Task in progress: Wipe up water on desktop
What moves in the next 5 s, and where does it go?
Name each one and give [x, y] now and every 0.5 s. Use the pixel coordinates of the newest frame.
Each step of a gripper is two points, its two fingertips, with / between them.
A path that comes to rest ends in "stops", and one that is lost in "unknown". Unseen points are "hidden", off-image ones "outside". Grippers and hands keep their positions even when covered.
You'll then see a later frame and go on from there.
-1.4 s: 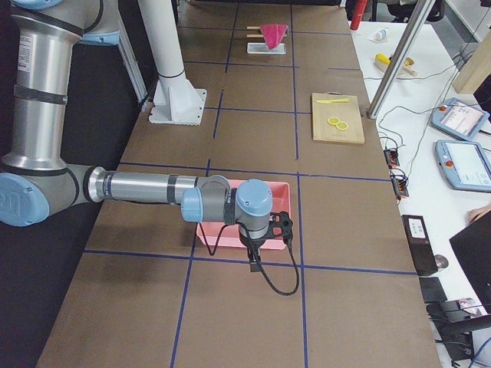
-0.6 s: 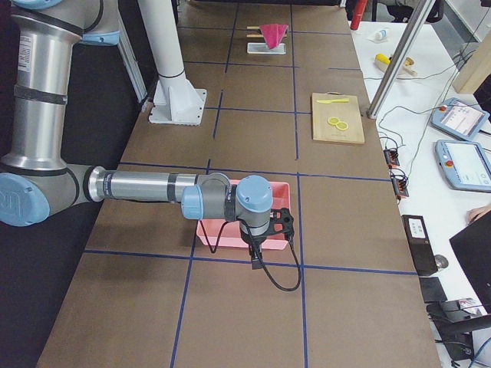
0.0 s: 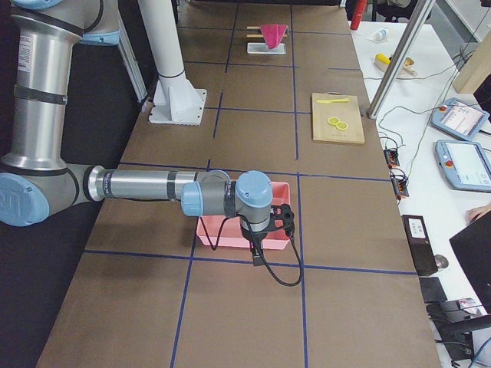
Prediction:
robot's left gripper: outside/[278, 1] outside/[280, 1] [283, 3]/[281, 9] [278, 19]/[277, 24] [276, 23]/[275, 28] [274, 26]/[273, 28] [273, 26]/[273, 26] [273, 23]/[273, 23] [273, 17]/[273, 18] [279, 22]/[279, 22] [276, 30]/[277, 31]
robot's right gripper: [253, 233]/[257, 260] [256, 227]/[261, 253] [257, 223]/[261, 249] [256, 222]/[261, 249] [256, 222]/[261, 249] [256, 223]/[261, 249] [256, 223]/[260, 249] [257, 219]/[261, 245] [267, 200]/[275, 224] [287, 158]/[301, 177] [287, 118]/[304, 132]

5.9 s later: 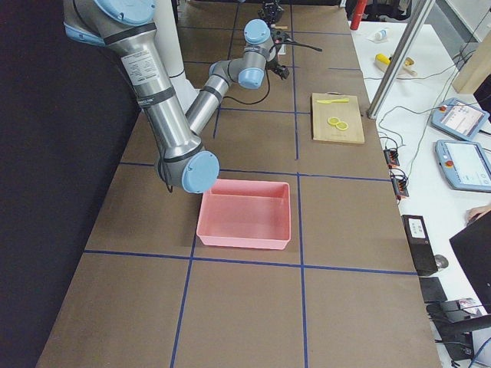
pink cloth: hidden hidden [269, 54] [267, 55] [265, 57] [265, 57] [264, 57] [263, 57] [264, 61] [263, 83] [259, 92]
robot's left gripper: [270, 35]/[270, 35] [269, 37]/[270, 37] [269, 39]/[270, 39] [266, 43]/[267, 43] [264, 45]/[265, 45] [264, 44]/[265, 44] [264, 44]/[265, 44] [261, 43]/[268, 42] [262, 36]/[276, 34] [266, 34]/[277, 33] [270, 29]/[275, 33]
robot's right gripper: [267, 69]/[284, 78] [257, 59]/[274, 67] [253, 52]/[269, 60] [250, 48]/[267, 55] [251, 47]/[267, 55] [252, 48]/[266, 55] [256, 52]/[262, 54] [258, 53]/[259, 54] [259, 60]/[259, 61] [259, 77]/[259, 78] [254, 89]/[254, 90]

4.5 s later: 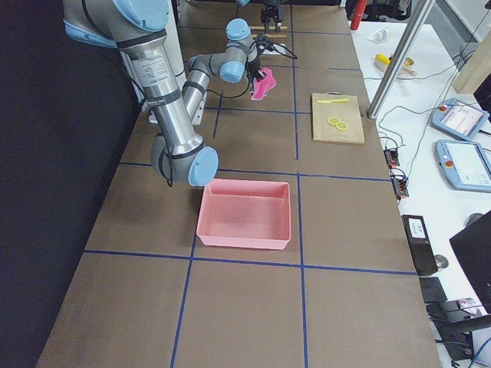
pink cloth: [263, 84] [259, 92] [255, 101] [252, 109] [252, 117] [253, 126] [255, 135] [257, 141] [258, 146] [255, 138] [256, 128]
robot's left gripper: [267, 34]/[277, 33] [270, 28]/[275, 32] [277, 12]/[274, 18] outside/[273, 1] outside stops
robot's right gripper: [259, 77]/[259, 78] [254, 90]/[254, 90] [252, 96]/[252, 97] [250, 100]/[250, 101] [251, 109]/[251, 110] [252, 118]/[252, 119] [255, 131]/[255, 132] [258, 144]/[258, 145] [258, 143]/[259, 143] [253, 127]/[253, 127] [251, 112]/[251, 112]

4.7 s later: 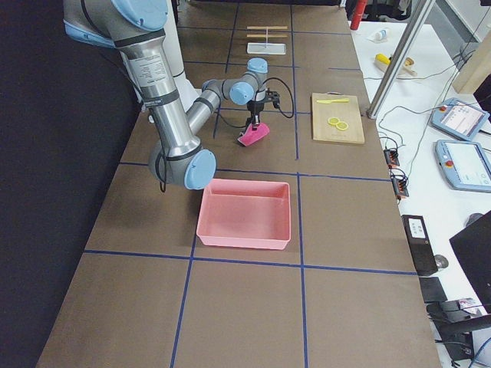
pink cloth: [254, 134] [257, 125] [260, 116] [276, 115] [277, 135] [266, 166] [256, 195] [256, 206] [256, 217] stops
robot's right gripper: [252, 121]/[252, 121] [251, 111]/[251, 111] [258, 109]/[258, 109] [278, 109]/[278, 110] [291, 119]/[291, 120] [279, 162]/[279, 163] [256, 187]/[257, 188] [254, 180]/[258, 194] [253, 179]/[259, 200] [248, 207]/[253, 231] [233, 228]/[232, 256]

